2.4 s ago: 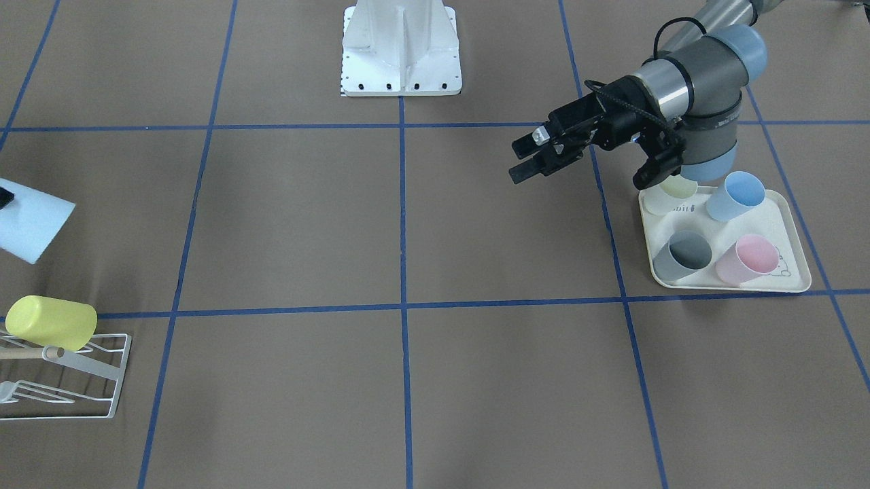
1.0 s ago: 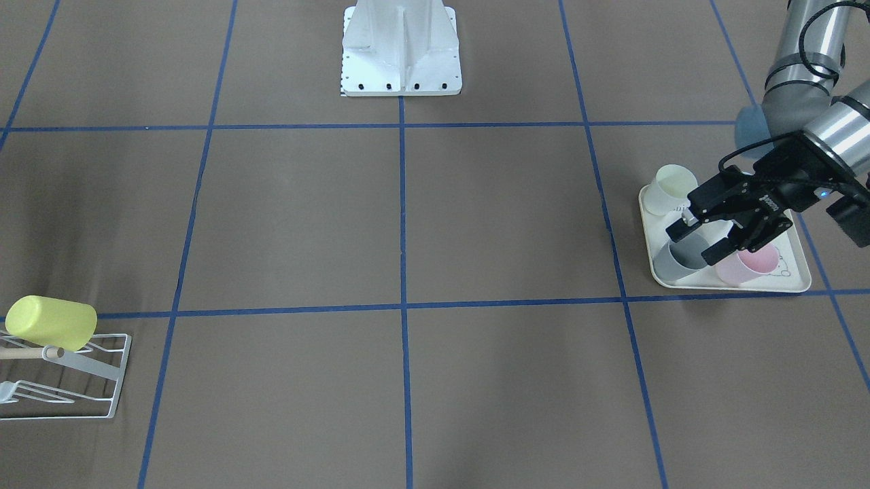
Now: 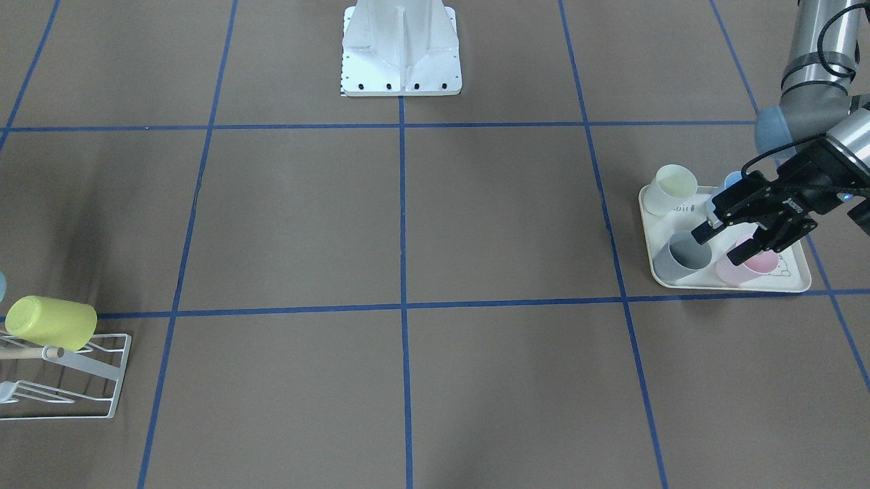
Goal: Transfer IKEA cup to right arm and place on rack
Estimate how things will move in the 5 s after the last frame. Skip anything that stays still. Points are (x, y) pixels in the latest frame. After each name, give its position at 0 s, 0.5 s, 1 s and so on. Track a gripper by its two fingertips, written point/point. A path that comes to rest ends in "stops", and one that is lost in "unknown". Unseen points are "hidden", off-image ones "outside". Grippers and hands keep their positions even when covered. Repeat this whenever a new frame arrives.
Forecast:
pale blue cup: (0, 287) (0, 297) (1, 305) (2, 313) (3, 320) (7, 324) (13, 326) stops
robot's left gripper: (728, 261)/(695, 240) (728, 262)/(695, 241) (728, 261)/(695, 241) (728, 261)/(695, 240) (728, 261)/(694, 240) (729, 262)/(696, 241) (764, 267)/(728, 245) (824, 269)/(780, 249) (825, 254)/(782, 239) (821, 234)/(779, 222) (803, 224)/(762, 216)
robot's right gripper: outside outside outside outside outside outside (5, 313)/outside (11, 300)/outside (29, 291)/outside (41, 286)/outside (48, 284)/outside

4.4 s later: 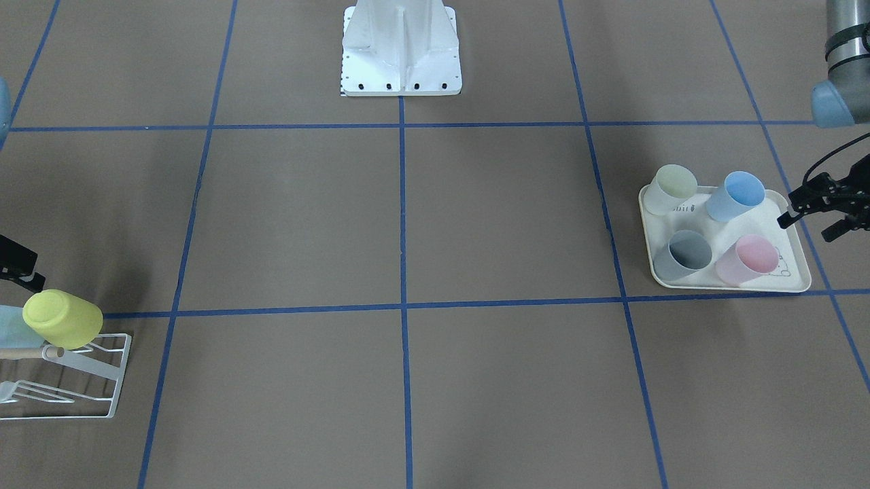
blue cup: (735, 197) (735, 197) (735, 197) (735, 197) (735, 197) (735, 197) (741, 193) (755, 183) (753, 175) (706, 169) (605, 157)
robot's left gripper: (822, 241)/(780, 228) (810, 226)/(769, 217) (801, 205)/(758, 199) (810, 186)/(766, 182) (796, 191)/(752, 188) (780, 192)/(743, 189) (760, 196)/(748, 195) (761, 188)/(760, 188) (790, 168)/(789, 168) (738, 167)/(737, 167) (621, 153)/(620, 153)
robot's right gripper: (38, 286)/outside (47, 285)/outside (49, 283)/outside (50, 282)/outside (49, 282)/outside (47, 280)/outside (48, 280)/outside (53, 278)/outside (96, 257)/(32, 265) (190, 203)/(137, 213) (276, 150)/(235, 168)

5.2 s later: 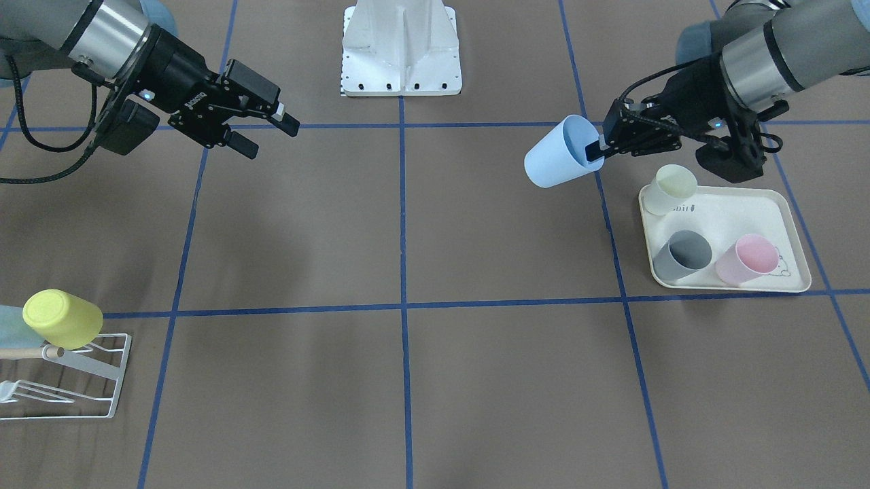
blue cup: (563, 152) (497, 143) (433, 133) (427, 95) (420, 66) (413, 56) (398, 63) (379, 80) (348, 103) (233, 178) hidden
robot's left gripper: (589, 157)/(588, 156) (512, 163)/(511, 162) (443, 124)/(443, 123) (441, 102)/(441, 101) (426, 73)/(426, 72) (418, 63)/(419, 63) (418, 62)/(419, 61) (422, 73)/(433, 54) (496, 134)/(517, 104) (576, 203)/(576, 178) (630, 232)/(620, 211)
robot's right gripper: (296, 131)/(258, 153) (325, 89)/(293, 119) (361, 61)/(329, 97) (397, 46)/(374, 87) (393, 36)/(383, 82) (395, 31)/(386, 77) (394, 40)/(389, 75) (390, 44)/(385, 77) (329, 90)/(325, 121) (183, 181)/(170, 207) outside

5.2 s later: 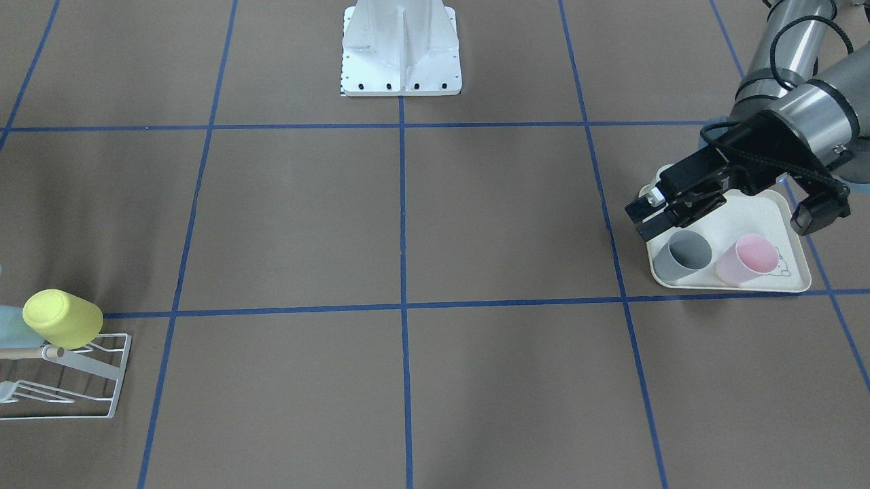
robot's left gripper: (638, 236)/(628, 217) (643, 241)/(632, 222) (644, 242)/(632, 223) (645, 242)/(633, 224) (645, 242)/(634, 224) (646, 243)/(634, 224) (699, 259)/(679, 238) (800, 287)/(764, 267) (852, 304)/(803, 290) (854, 290)/(806, 282) (809, 275)/(772, 268)
robot's right gripper: outside outside outside outside outside outside outside outside (9, 287)/outside (23, 283)/outside (25, 280)/outside

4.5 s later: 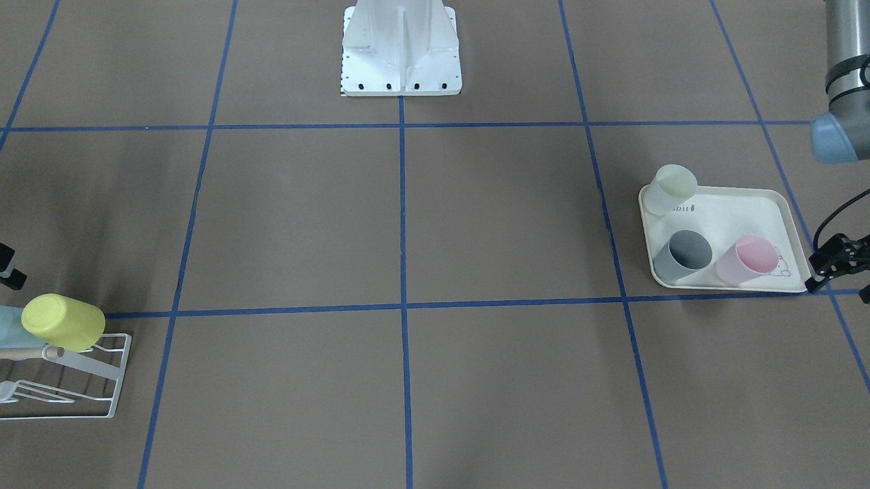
pink cup: (748, 259) (748, 259) (748, 259) (749, 258) (756, 250) (725, 241) (560, 228) (435, 223) (386, 181) (352, 141) (351, 109)
robot's left gripper: (854, 290)/(806, 282) (809, 275)/(772, 268) (794, 267)/(763, 262) (761, 257)/(755, 255) (795, 251)/(794, 251) (763, 240)/(762, 240) (588, 227)/(586, 227) (455, 223)/(454, 223) (399, 191)/(398, 191) (365, 140)/(364, 140) (364, 107)/(364, 106)
robot's right gripper: (23, 283)/outside (25, 280)/outside (26, 279)/outside (27, 278)/outside (31, 271)/outside (56, 259)/(1, 265) (136, 233)/(96, 244) (183, 200)/(149, 219) (240, 162)/(207, 187) (268, 117)/(252, 149) (298, 70)/(300, 106)

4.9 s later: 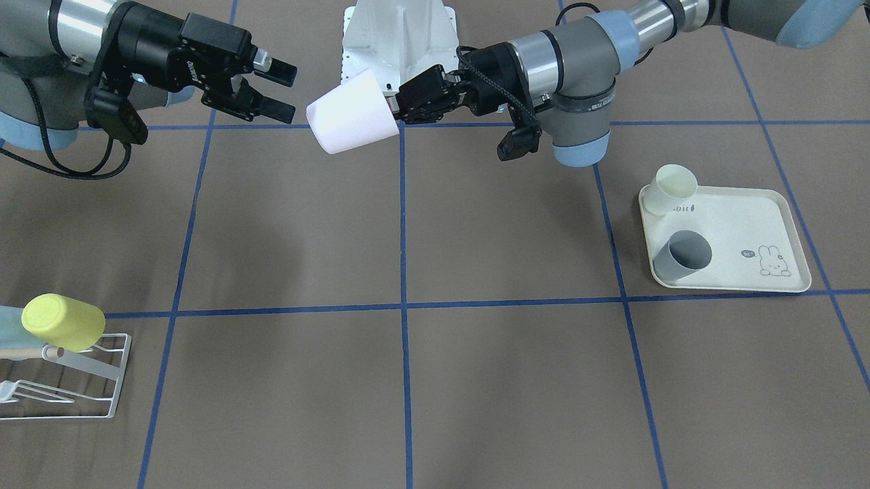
pink cup: (352, 114) (346, 82) (342, 59) (339, 57) (337, 54) (297, 97) (220, 186) (141, 260) (61, 319) (2, 365) (1, 378)
robot's left gripper: (364, 111)/(364, 110) (359, 82)/(359, 81) (350, 61)/(350, 60) (348, 58)/(348, 57) (349, 64)/(350, 54) (393, 98)/(402, 73) (442, 150)/(453, 122) (468, 188)/(473, 164) (471, 199)/(473, 176) (473, 206)/(471, 183) (472, 208)/(470, 185)
robot's right gripper: (297, 73)/(298, 109) (303, 61)/(308, 97) (310, 51)/(316, 87) (317, 48)/(323, 82) (323, 52)/(328, 78) (309, 64)/(315, 92) (209, 185)/(209, 211) (101, 276)/(85, 298) (7, 328)/outside outside outside

